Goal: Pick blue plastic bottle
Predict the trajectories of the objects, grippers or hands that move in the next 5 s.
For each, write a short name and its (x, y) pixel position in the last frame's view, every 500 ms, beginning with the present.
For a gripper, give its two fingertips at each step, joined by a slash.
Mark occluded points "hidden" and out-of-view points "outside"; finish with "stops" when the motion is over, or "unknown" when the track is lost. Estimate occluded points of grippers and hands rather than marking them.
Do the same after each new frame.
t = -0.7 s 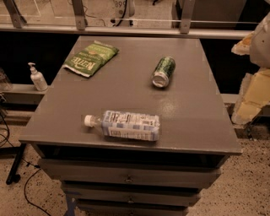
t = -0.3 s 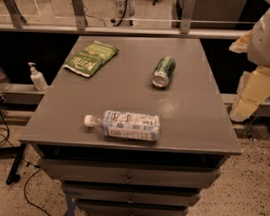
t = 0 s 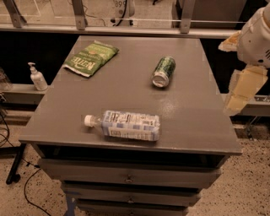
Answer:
robot gripper: (228, 113)/(219, 48) (222, 104)/(204, 44) (217, 99)/(194, 41) (214, 95)/(186, 39) (211, 92)/(178, 37) (204, 86)/(169, 35) (196, 84)/(158, 35) (186, 86)/(148, 36) (176, 91)/(140, 39) (169, 96)/(134, 43) (167, 108)/(135, 57)

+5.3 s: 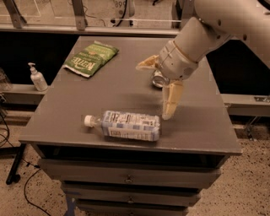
clear plastic bottle with blue label: (126, 126) (126, 126) (126, 126) (126, 126) (126, 126) (126, 126) (126, 126) (126, 126) (126, 126) (125, 120) (127, 115)
robot gripper: (166, 118)/(137, 67) (166, 125)/(139, 73) (166, 127)/(140, 75) (168, 124)/(140, 74) (169, 121)/(140, 76) (156, 130)/(135, 80) (137, 141)/(127, 86) (126, 143)/(121, 92) (118, 138)/(116, 105) (118, 132)/(116, 106) (121, 127)/(118, 101)

